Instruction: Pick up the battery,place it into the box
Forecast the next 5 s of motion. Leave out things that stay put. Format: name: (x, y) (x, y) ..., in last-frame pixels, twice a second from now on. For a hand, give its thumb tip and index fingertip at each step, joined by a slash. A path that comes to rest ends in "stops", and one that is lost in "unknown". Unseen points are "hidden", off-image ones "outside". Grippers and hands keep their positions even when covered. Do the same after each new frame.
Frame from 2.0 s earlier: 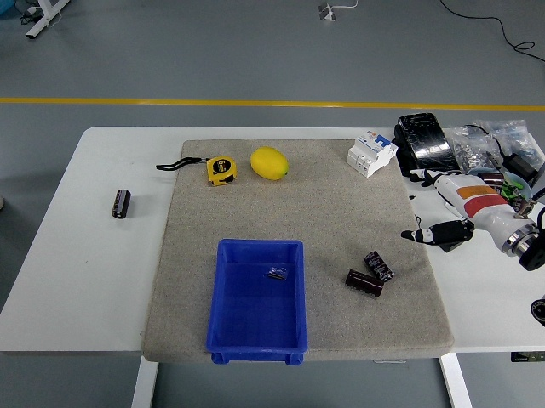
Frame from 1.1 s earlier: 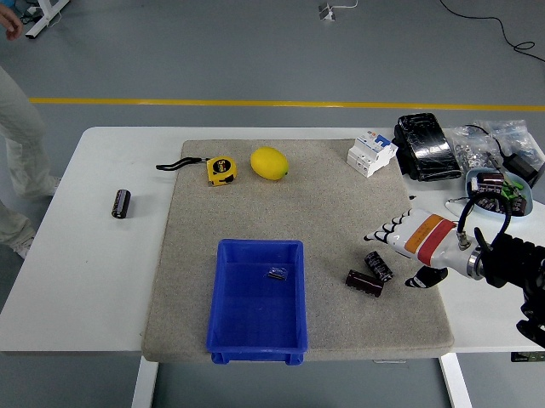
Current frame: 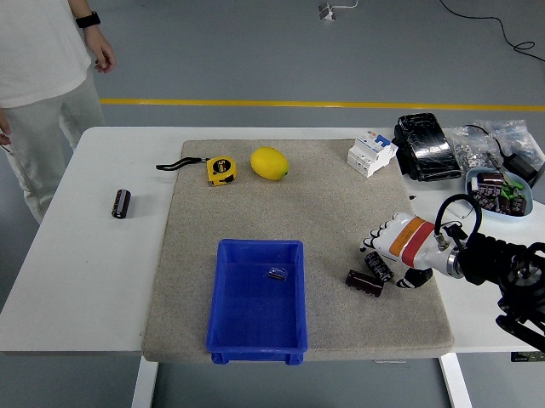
short black cylindrical battery: (379, 266) (385, 269) (386, 265) (364, 252) (301, 261) (265, 279) (259, 314) (269, 317) (277, 310) (272, 315) (269, 318)
white five-fingered robot hand: (398, 284)/(361, 249) (396, 283)/(372, 256) (398, 279)/(374, 251) (376, 267)/(351, 239) (315, 273)/(286, 247) (282, 282)/(242, 254) (286, 276)/(222, 232) (330, 265)/(271, 217) (376, 284)/(317, 245) (386, 284)/(332, 252) (388, 286)/(336, 257)
human hand on the left: (9, 133)/(10, 143) (2, 141)/(1, 150) (20, 144)/(21, 155) (20, 143)/(20, 154) (19, 143)/(19, 153) (18, 143)/(18, 154) (16, 144)/(16, 154) (13, 140)/(14, 151) outside outside outside
human hand on the right: (97, 67)/(106, 71) (95, 62)/(104, 67) (95, 64)/(100, 68) (94, 65)/(98, 68) (92, 64)/(95, 68) (90, 64)/(93, 68) (88, 64)/(92, 68) (88, 62)/(93, 66) (84, 59)/(91, 64) (34, 76)/(44, 76) outside

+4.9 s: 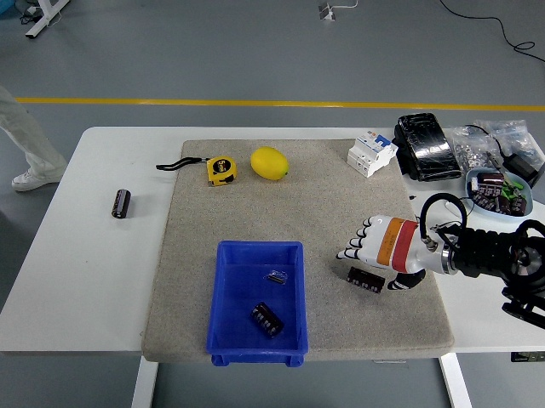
short black cylindrical battery: (267, 319) (274, 313) stops
white five-fingered robot hand: (388, 286)/(337, 257) (386, 284)/(333, 258) (384, 284)/(331, 260) (384, 285)/(332, 262) (384, 286)/(333, 264) (386, 290)/(337, 266) (389, 291)/(340, 266) (385, 292)/(338, 269) (387, 292)/(347, 271) stops

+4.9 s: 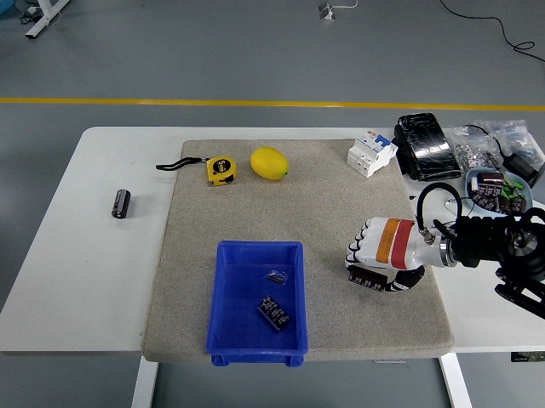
long dark brown cylindrical battery: (368, 278) (357, 278) (342, 269) (315, 244) (282, 237) (263, 250) (255, 271) (240, 291) (238, 309) stops
white five-fingered robot hand: (386, 288)/(348, 268) (376, 288)/(338, 268) (361, 279)/(323, 258) (333, 259)/(298, 230) (296, 259)/(270, 215) (273, 272)/(255, 223) (268, 279)/(247, 228) (275, 256)/(257, 184) (301, 167)/(311, 94) (438, 162)/(396, 128) (483, 146)/(458, 149)

